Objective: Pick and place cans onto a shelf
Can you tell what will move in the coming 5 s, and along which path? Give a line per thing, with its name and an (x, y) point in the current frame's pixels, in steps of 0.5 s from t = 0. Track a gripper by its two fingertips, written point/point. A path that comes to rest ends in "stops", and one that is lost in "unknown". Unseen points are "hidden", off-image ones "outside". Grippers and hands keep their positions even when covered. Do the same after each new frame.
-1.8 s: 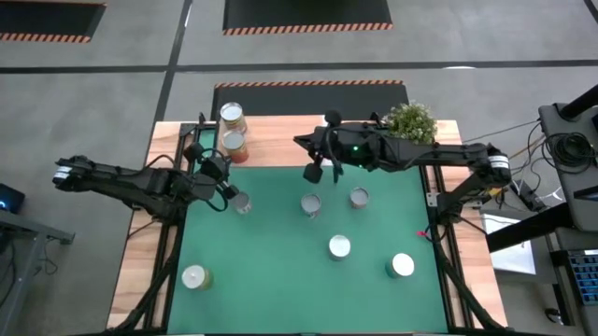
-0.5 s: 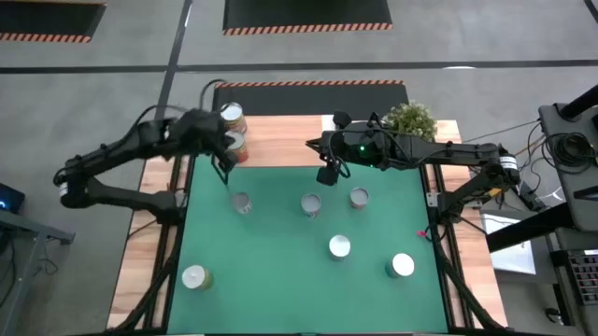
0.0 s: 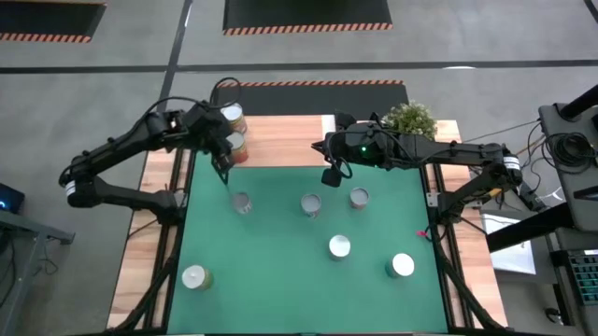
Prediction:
robot's left gripper: (231, 146)/(231, 146) (222, 134)/(222, 134) (225, 142)/(225, 142) (225, 136)/(225, 136) (231, 135)/(231, 135) (233, 143)/(233, 143) (229, 140)/(229, 140) (225, 153)/(225, 153) (225, 147)/(225, 147) (224, 143)/(224, 143) (229, 141)/(229, 141)

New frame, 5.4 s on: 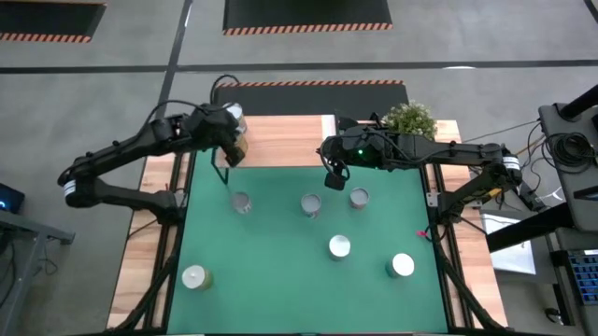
robot's left gripper: (239, 133)/(239, 133) (233, 135)/(233, 135) (231, 134)/(231, 134) (233, 130)/(233, 130) (218, 126)/(218, 126) (218, 133)/(218, 133) (221, 134)/(221, 134) (253, 168)/(253, 168) (256, 208)/(256, 208) (250, 190)/(250, 190) (247, 196)/(247, 196)
robot's right gripper: (316, 152)/(316, 151) (317, 154)/(317, 154) (316, 158)/(317, 158) (316, 158)/(317, 158) (317, 159)/(317, 159) (317, 159)/(317, 159) (317, 162)/(317, 162) (315, 175)/(315, 175) (331, 211)/(331, 210) (348, 215)/(348, 214) (343, 219)/(344, 219)

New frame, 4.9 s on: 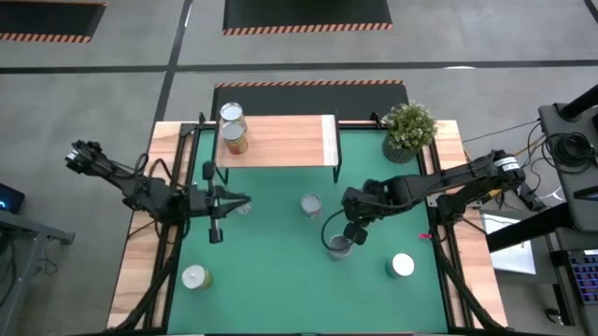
white and pink can: (310, 205) (310, 205) (310, 205) (310, 205) (310, 205) (309, 206) (304, 199) (296, 185) (291, 169) (286, 152) (289, 150)
robot's left gripper: (251, 198)/(251, 198) (240, 192)/(240, 192) (238, 191)/(238, 191) (239, 191)/(239, 191) (239, 192)/(239, 192) (241, 193)/(241, 193) (244, 203)/(244, 203) (243, 201)/(243, 201) stops
robot's right gripper: (350, 218)/(350, 217) (332, 211)/(332, 211) (325, 207)/(327, 202) (311, 215)/(317, 196) (307, 213)/(314, 194) (304, 214)/(310, 199) (303, 215)/(308, 199) (293, 199)/(297, 181) (284, 162)/(291, 146) (282, 160)/(290, 144) (282, 154)/(291, 136)

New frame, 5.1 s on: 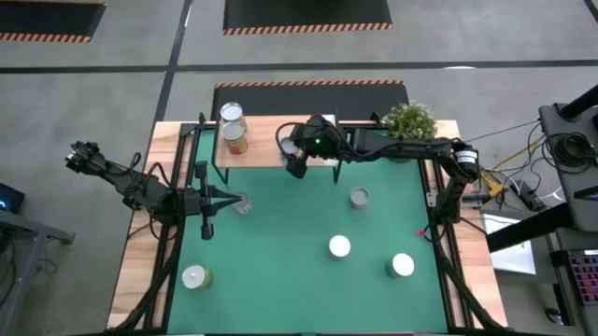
white and pink can: (290, 149) (289, 150) (284, 150) (283, 149) (282, 149) (279, 147) stops
robot's right gripper: (282, 152)/(292, 133) (299, 153)/(305, 141) (296, 151)/(296, 150) (294, 139)/(294, 139) (298, 150)/(298, 150) (294, 137)/(294, 137) (275, 135)/(275, 135) (266, 138)/(266, 138) (272, 144)/(272, 144) (273, 143)/(273, 142) (271, 138)/(271, 138)

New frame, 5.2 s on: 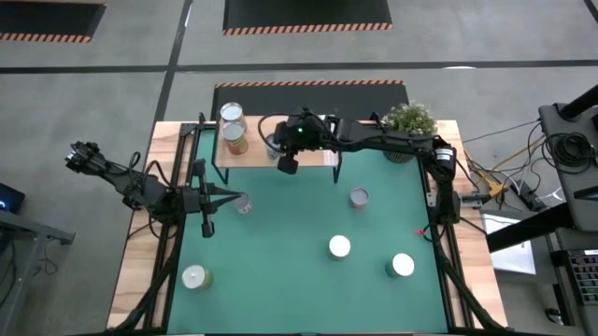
white and pink can: (275, 146) (273, 143) (271, 141) (266, 142) (264, 143) stops
robot's left gripper: (241, 195)/(241, 195) (241, 195)/(241, 195) (241, 195)/(241, 195) (241, 195)/(241, 195) (242, 183)/(242, 183) (267, 168)/(267, 168) (275, 152)/(275, 152) (270, 141)/(273, 146) (265, 129)/(274, 149) (264, 132)/(272, 151) (264, 133)/(270, 151)
robot's right gripper: (273, 142)/(273, 141) (276, 136)/(276, 136) (280, 128)/(280, 127) (278, 128)/(278, 127) (292, 135)/(292, 135) (312, 164)/(312, 164) (329, 166)/(329, 166) (333, 170)/(333, 170) stops

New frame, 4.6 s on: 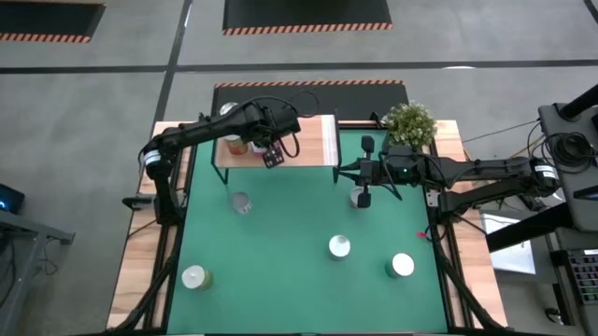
white and pink can: (262, 144) (262, 144) hidden (293, 140) (286, 147) (285, 149) (285, 149) (285, 149) hidden hidden hidden
robot's left gripper: (263, 130)/(270, 149) (264, 134)/(270, 151) (283, 129)/(291, 145) (289, 131)/(302, 145) (280, 139)/(292, 151) (275, 138)/(291, 151) (274, 140)/(291, 155) (267, 133)/(281, 147) (284, 137)/(286, 140) (287, 142)/(287, 142) (283, 135)/(283, 135)

